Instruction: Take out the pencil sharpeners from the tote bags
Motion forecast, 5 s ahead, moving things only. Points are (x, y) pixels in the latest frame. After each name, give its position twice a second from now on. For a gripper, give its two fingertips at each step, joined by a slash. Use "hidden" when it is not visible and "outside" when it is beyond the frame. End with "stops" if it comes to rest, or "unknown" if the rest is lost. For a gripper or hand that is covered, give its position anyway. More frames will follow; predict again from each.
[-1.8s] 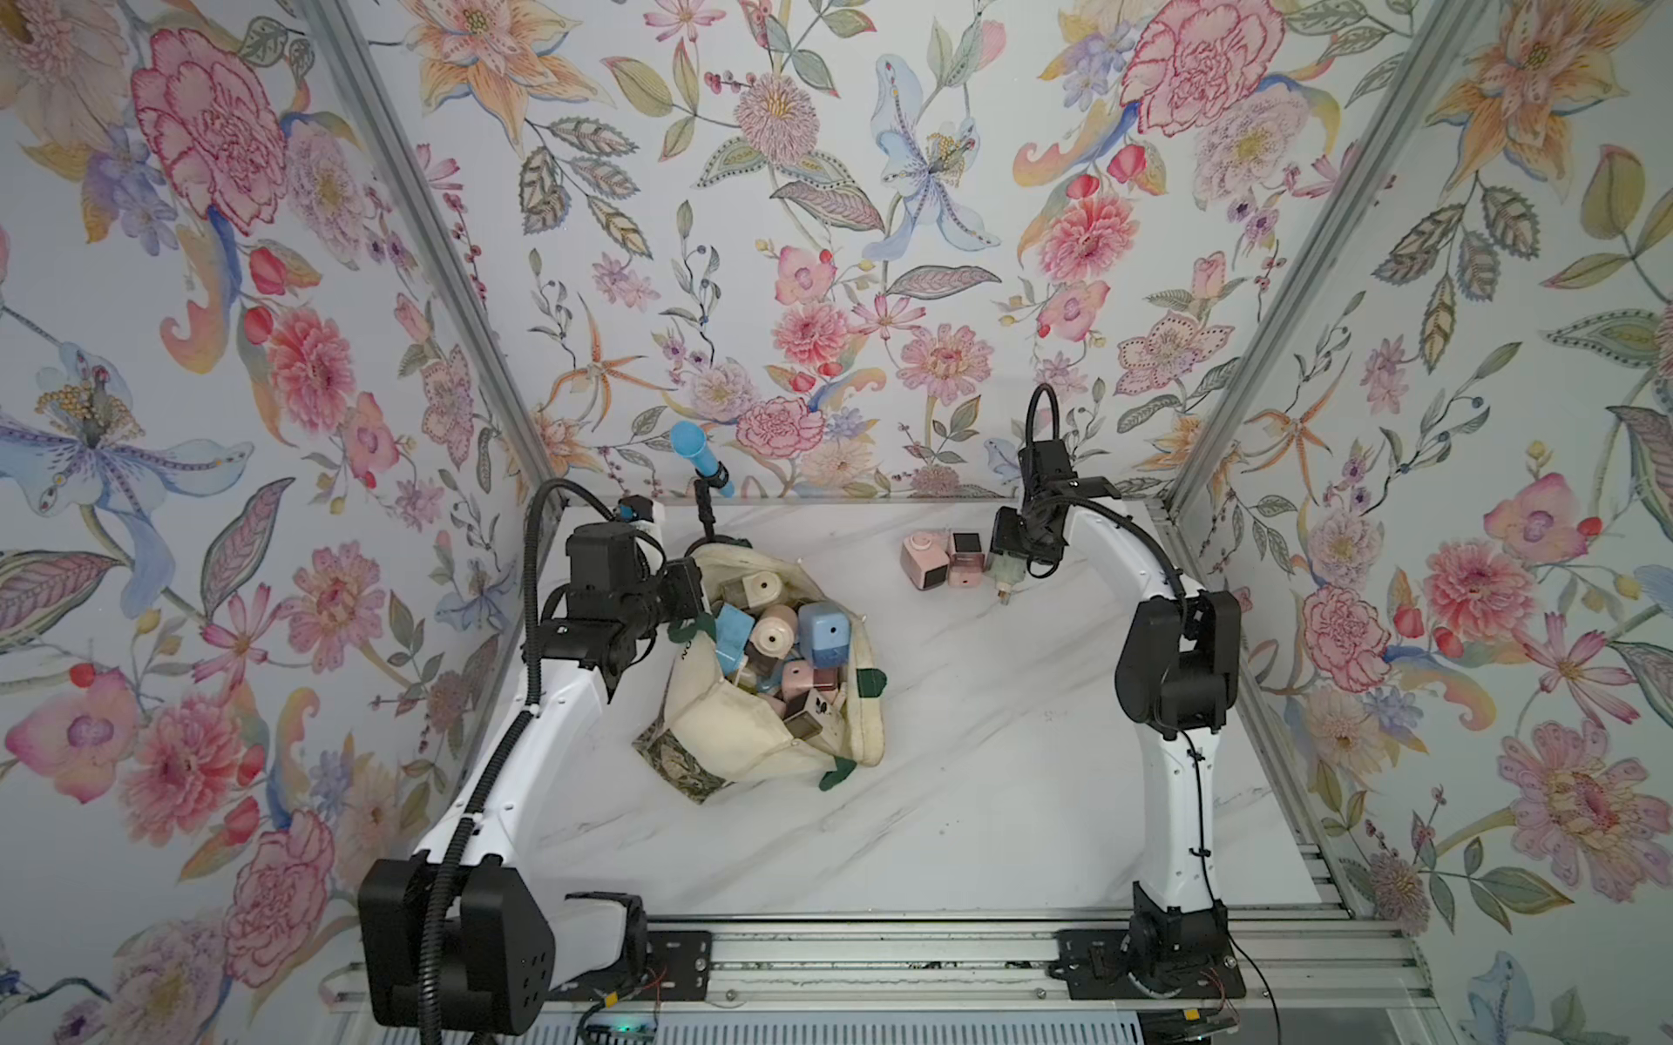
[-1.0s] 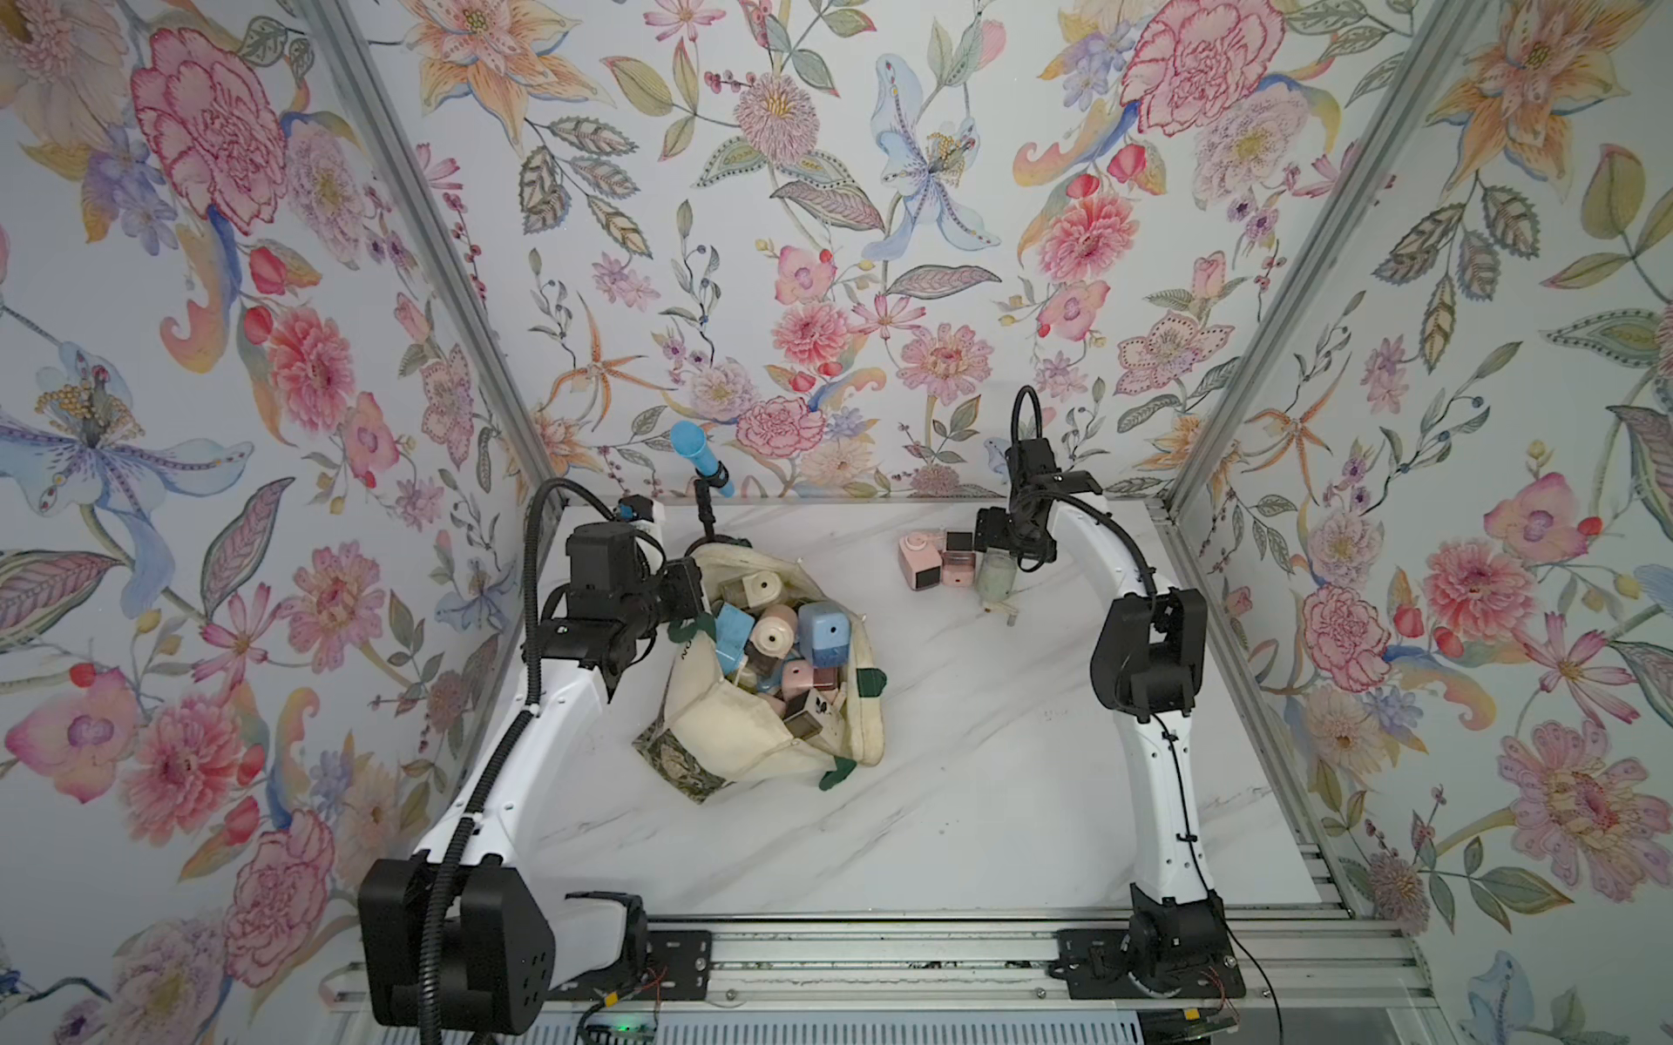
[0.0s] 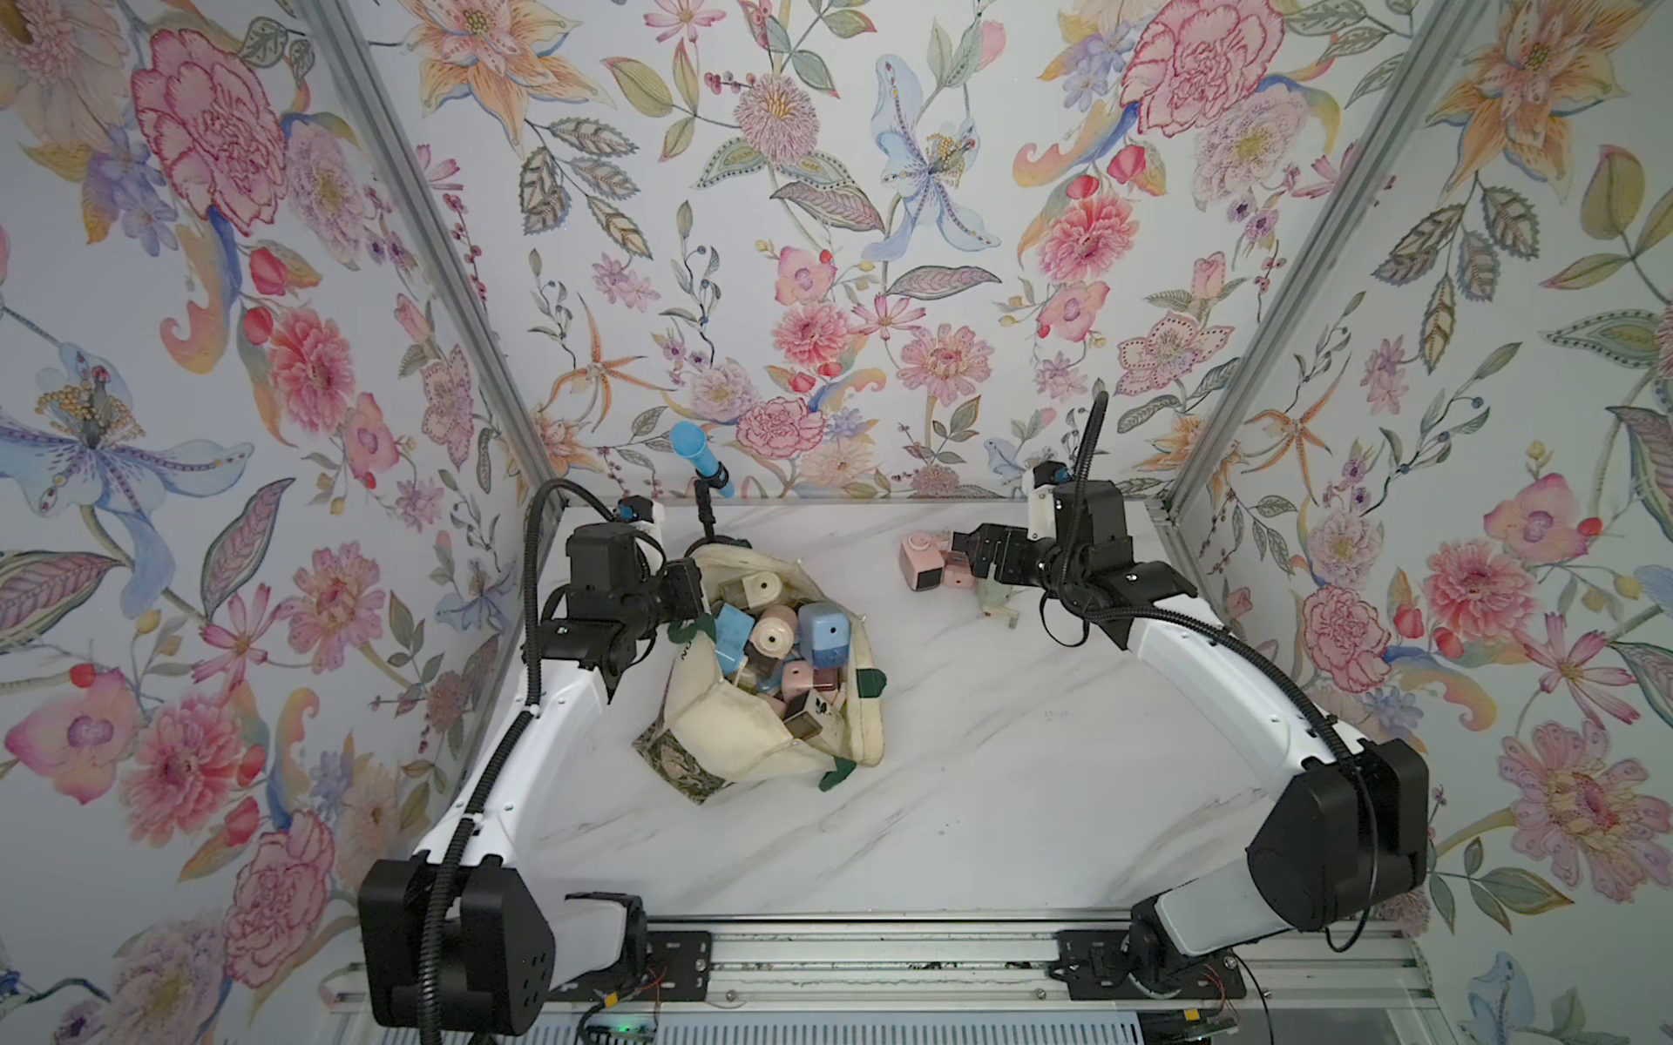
cream and black pencil sharpener: (808, 716) (799, 724) (791, 733) (780, 742) (769, 750) (769, 750) hidden hidden hidden hidden hidden
boxy blue pencil sharpener: (823, 635) (819, 642) (814, 650) (808, 660) (799, 673) (797, 674) hidden hidden hidden hidden hidden
robot's right gripper: (963, 541)/(1019, 547) (846, 654)/(882, 636) (844, 676)/(846, 675) (804, 719)/(805, 717) (815, 716)/(840, 685) (768, 754)/(792, 716) (753, 761)/(791, 716) (742, 748)/(791, 701) (750, 760)/(791, 715) (777, 764)/(818, 720) (768, 776)/(804, 734)

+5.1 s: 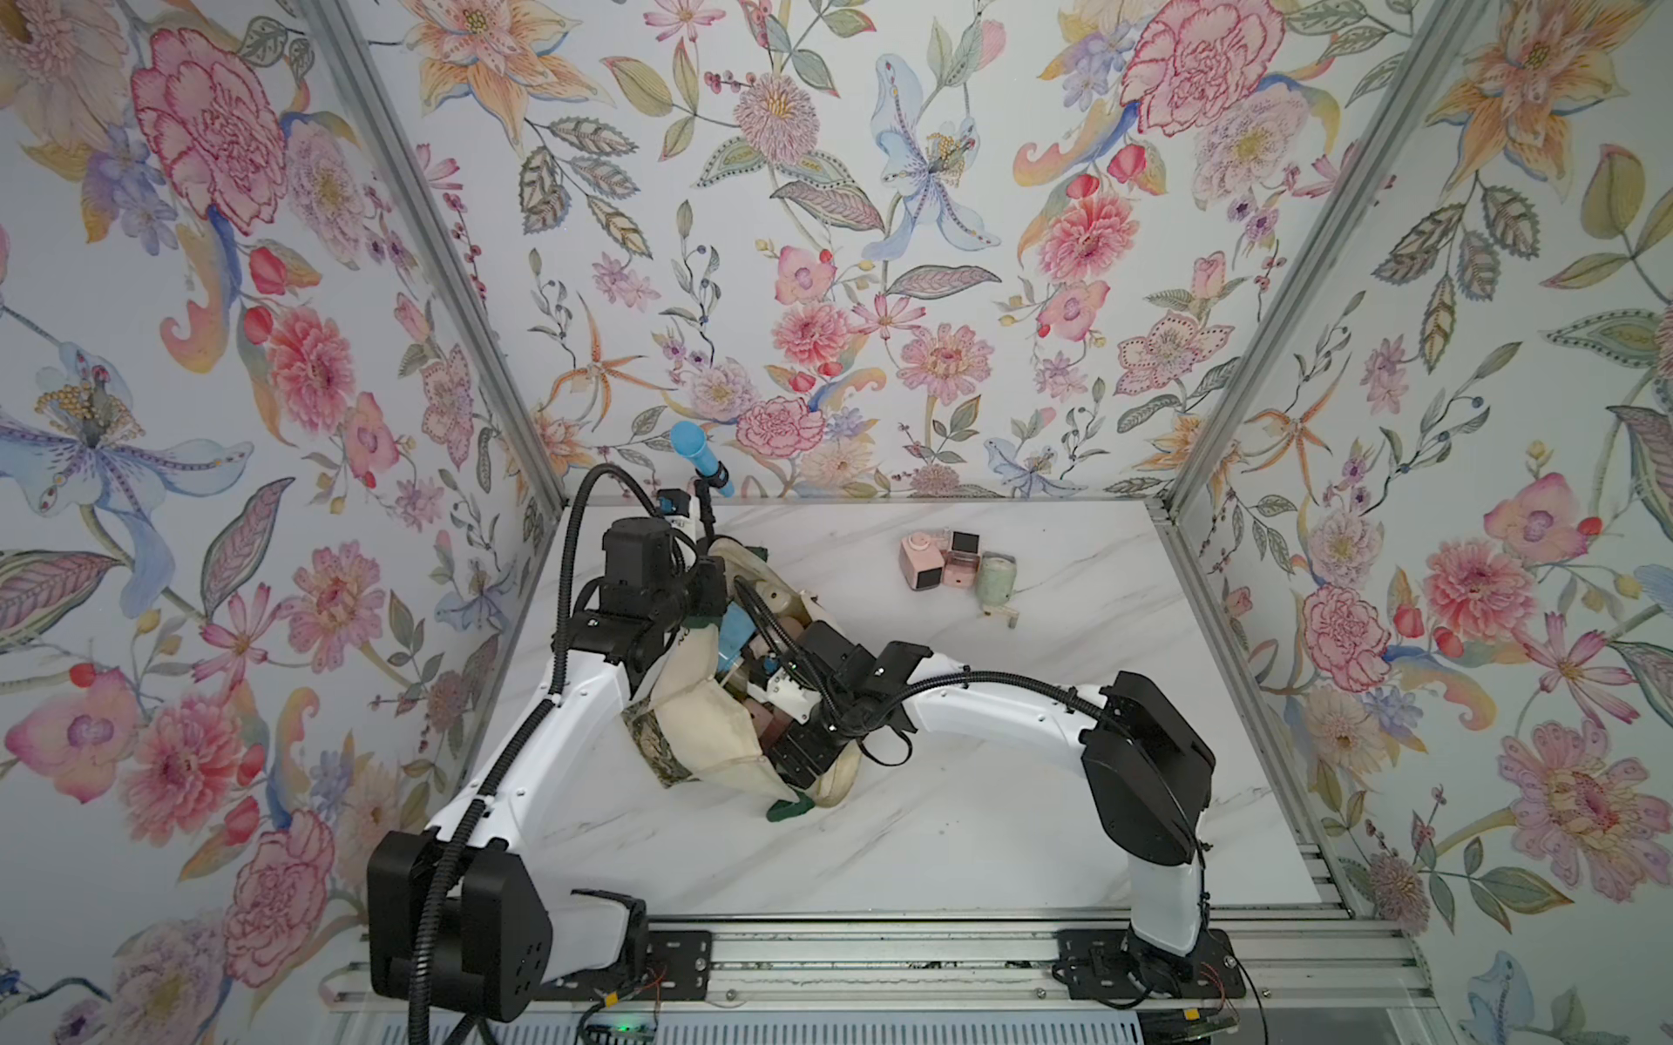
cream and black pencil sharpener: hidden hidden (795, 742) (833, 700) (933, 630) (1047, 577) (1035, 576) (1036, 596) hidden (1040, 603) (1040, 603)
robot's right gripper: (771, 778)/(804, 738) (782, 772)/(805, 744) (794, 766)/(816, 737) (822, 720)/(844, 691) (979, 587)/(1011, 589) (1048, 569)/(1079, 586) (1030, 567)/(1063, 577) (1014, 568)/(1062, 580) (1007, 540)/(1058, 551) (881, 575)/(932, 561) (792, 675)/(824, 646)

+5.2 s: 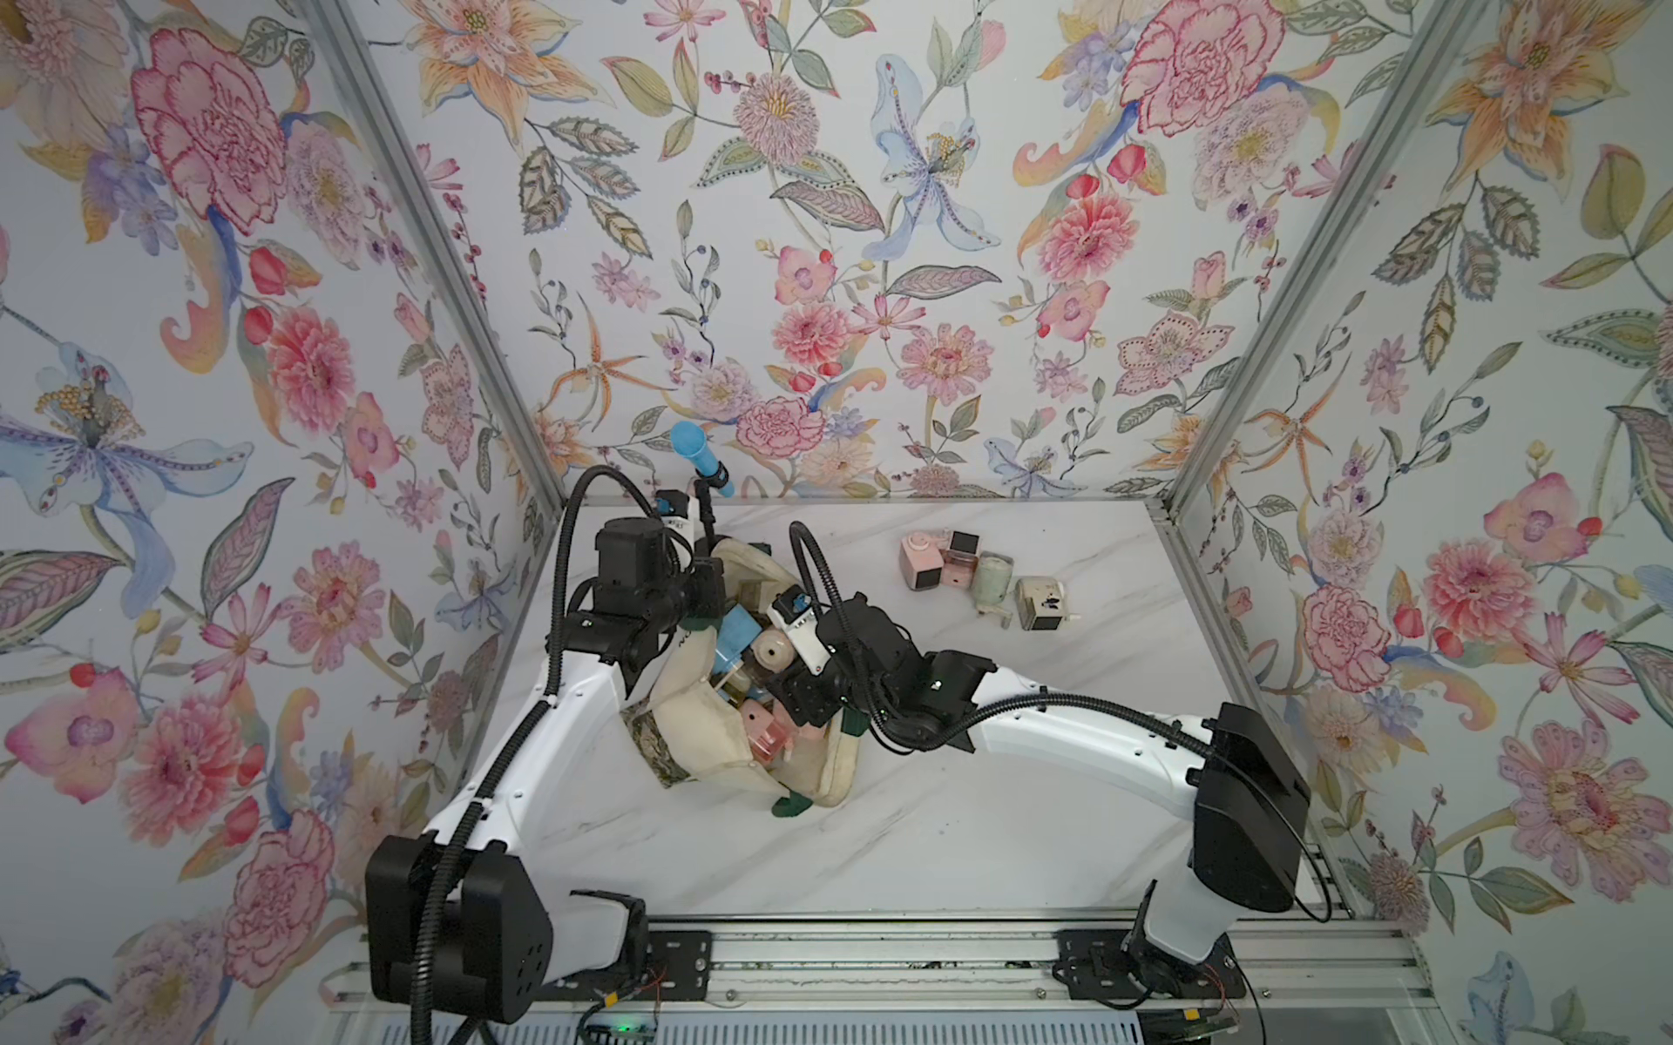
rounded pale pink pencil sharpener: (776, 645) (776, 645) (776, 645) hidden hidden hidden hidden (779, 632) (781, 633) (820, 619) (916, 578)
robot's right gripper: (767, 682)/(805, 649) (753, 674)/(800, 661) (745, 638)/(795, 644) (750, 603)/(798, 614) (758, 604)/(797, 610) (745, 616)/(785, 622) (760, 625)/(794, 627) (753, 644)/(795, 642) (753, 650)/(785, 649) (783, 646)/(815, 636) (894, 596)/(926, 587)

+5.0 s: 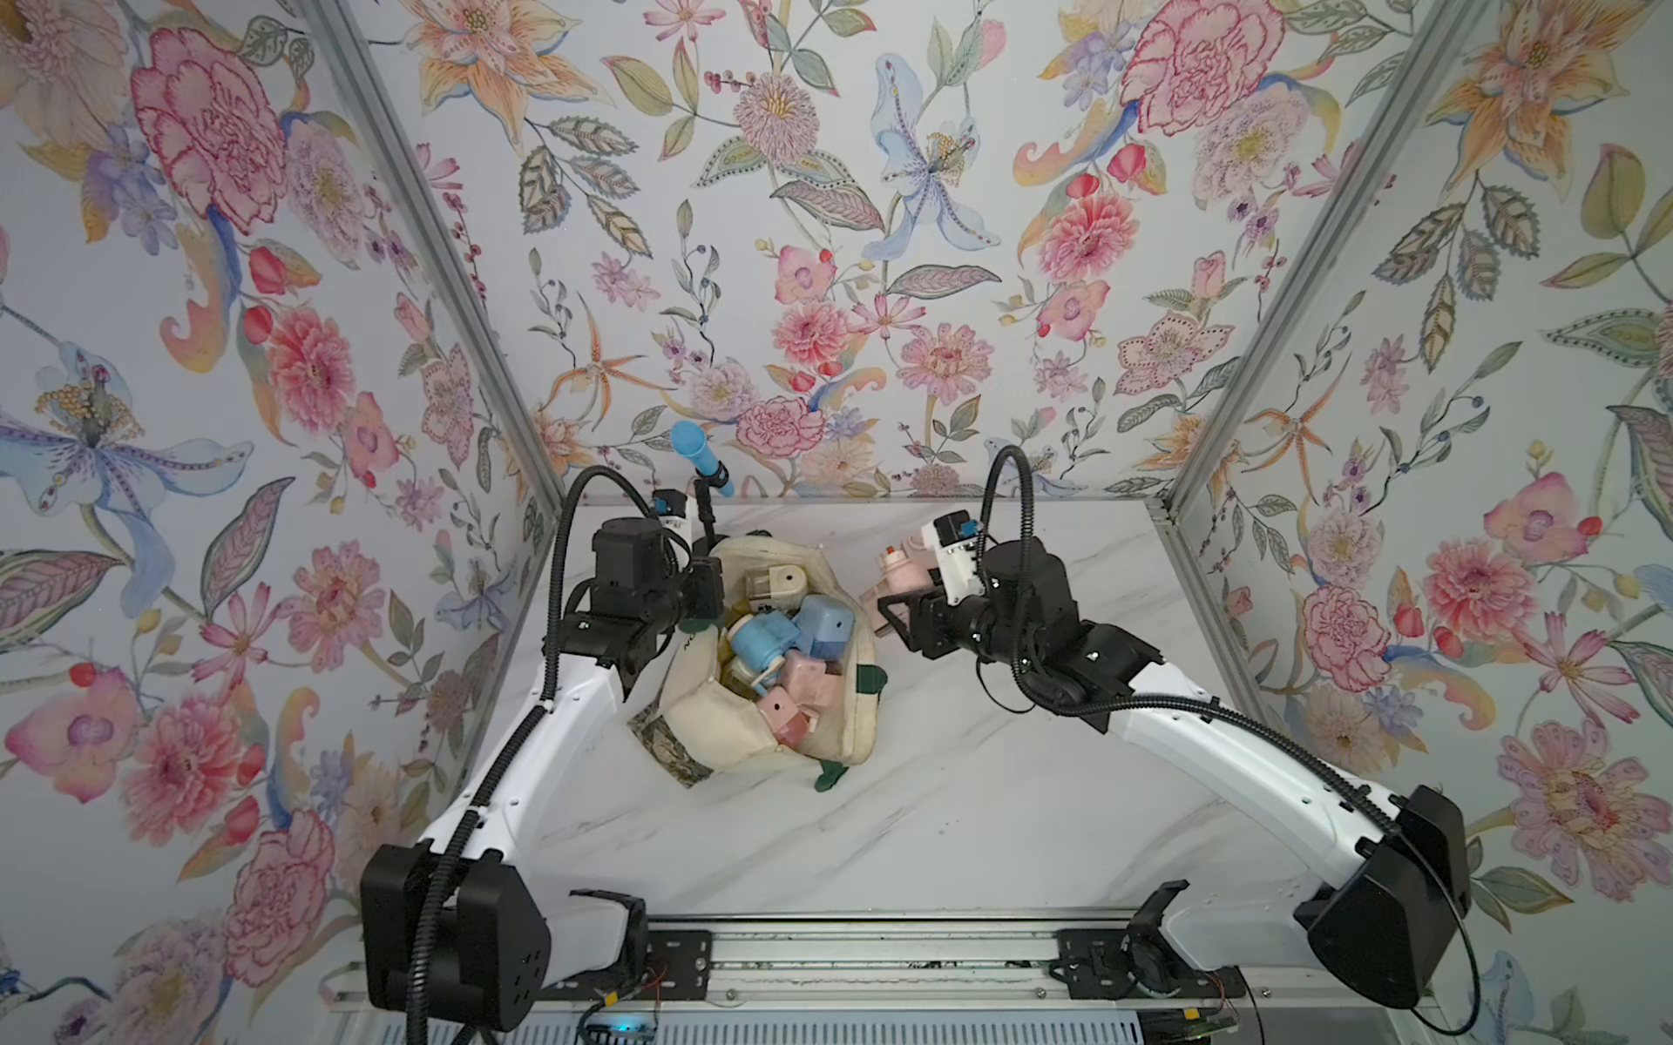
rounded pale pink pencil sharpener: (902, 583) (1061, 542) (1095, 552) (1088, 575) stops
robot's right gripper: (880, 604)/(912, 593) (1059, 554)/(1091, 568) (1082, 544)/(1114, 555) (1074, 565)/(1108, 574) (1059, 558)/(1107, 571) (990, 477)/(1043, 487) (841, 583)/(892, 561) (795, 652)/(836, 628) (796, 638)/(843, 615) (795, 617)/(851, 602) (787, 609)/(833, 594)

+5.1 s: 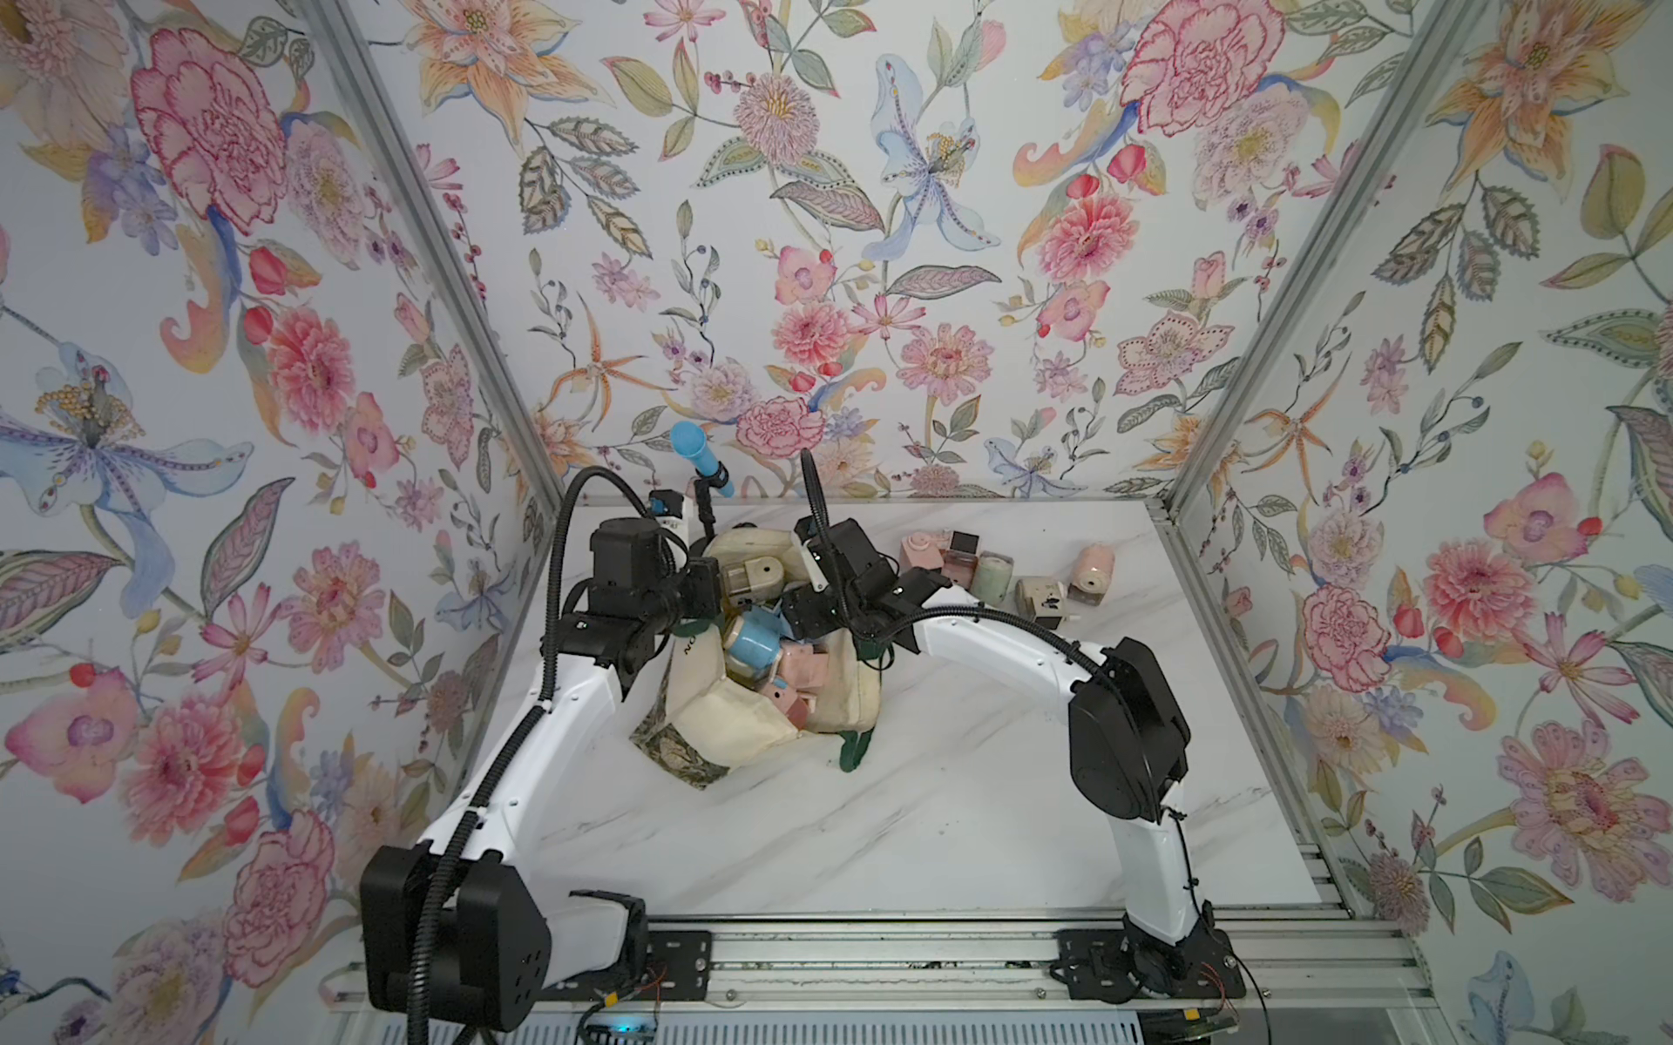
boxy blue pencil sharpener: (803, 609) (782, 622) (797, 619) (803, 612) (796, 608) (793, 608) (803, 615) (854, 600) (1008, 548) (1133, 567) (1134, 587)
robot's right gripper: (780, 612)/(824, 594) (757, 641)/(792, 616) (782, 651)/(824, 626) (782, 642)/(833, 626) (773, 618)/(823, 605) (775, 614)/(803, 601) (790, 632)/(817, 615) (828, 612)/(856, 592) (999, 529)/(1032, 533) (1131, 553)/(1158, 575) (1132, 574)/(1162, 592)

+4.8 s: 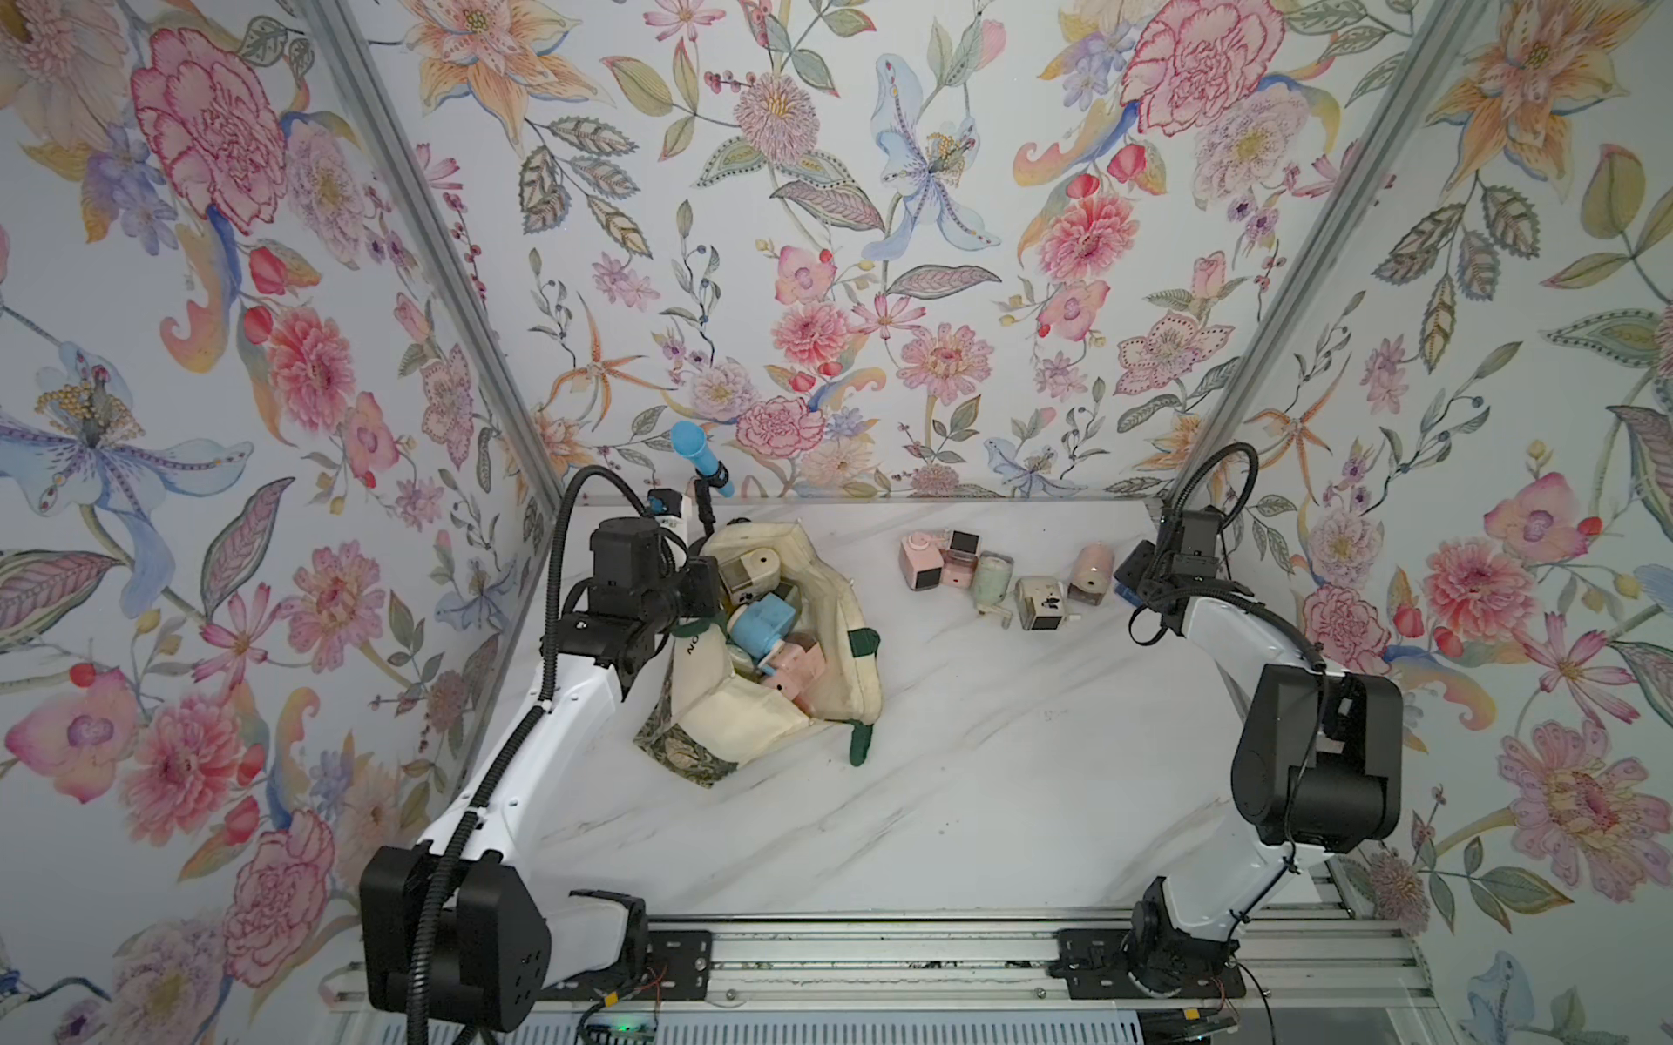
robot's right gripper: (1134, 562)/(1163, 582) (1128, 583)/(1158, 599) (1120, 578)/(1162, 601) (1124, 547)/(1173, 576) (932, 552)/(981, 550) (843, 643)/(884, 622) (844, 652)/(846, 651) (802, 699)/(803, 697) (798, 718)/(816, 697) (805, 699)/(835, 662) (738, 674)/(782, 644)

